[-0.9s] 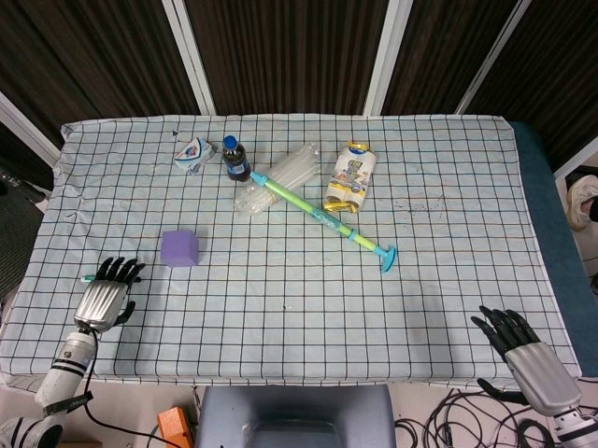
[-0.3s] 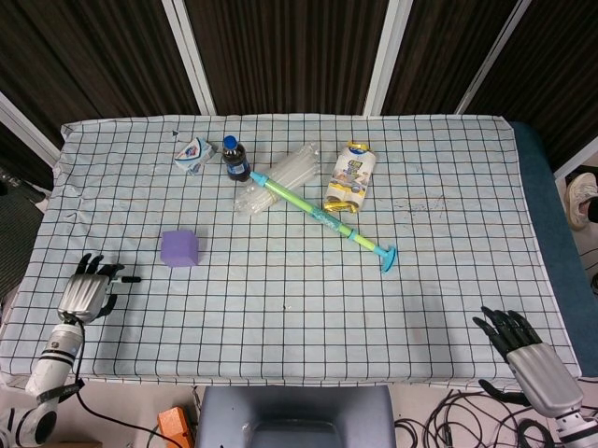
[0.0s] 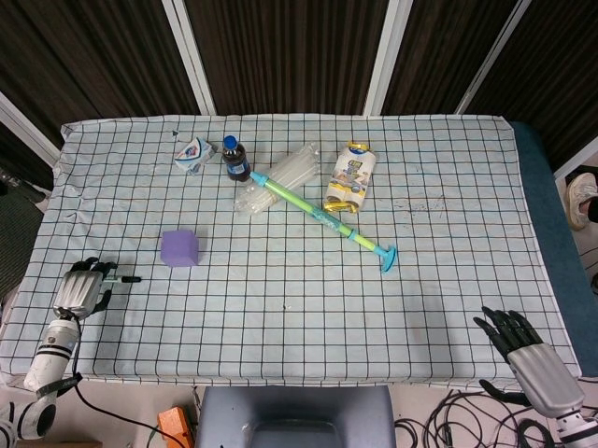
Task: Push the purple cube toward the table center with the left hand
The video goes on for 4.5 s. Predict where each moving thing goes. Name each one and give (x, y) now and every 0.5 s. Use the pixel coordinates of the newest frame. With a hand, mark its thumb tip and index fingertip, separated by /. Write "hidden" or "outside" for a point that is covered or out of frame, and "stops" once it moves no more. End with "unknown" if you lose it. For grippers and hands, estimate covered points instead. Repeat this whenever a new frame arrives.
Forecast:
purple cube: (179, 248) (179, 248) (179, 248) (179, 248) (179, 248) (209, 255) (242, 266) (253, 277) (257, 281) (257, 281)
teal marker with black cap: (111, 279) (108, 283) (109, 282) (111, 268) (128, 251) (167, 248) (206, 251) (212, 253) (178, 266) (150, 275)
left robot hand: (109, 290)/(116, 267) (106, 287)/(109, 278) (107, 287)/(111, 278) (110, 272)/(112, 262) (128, 255)/(129, 246) (165, 253)/(168, 243) (204, 255)/(207, 245) (209, 258)/(213, 246) (175, 271)/(178, 258) (149, 284)/(154, 255)
right robot hand: (480, 381)/(474, 318) (481, 382)/(475, 318) (482, 381)/(476, 318) (484, 382)/(477, 318) (485, 379)/(479, 317) (487, 379)/(482, 316) (491, 379)/(487, 315) (494, 380)/(491, 316) (492, 383)/(488, 319) (491, 385)/(486, 320)

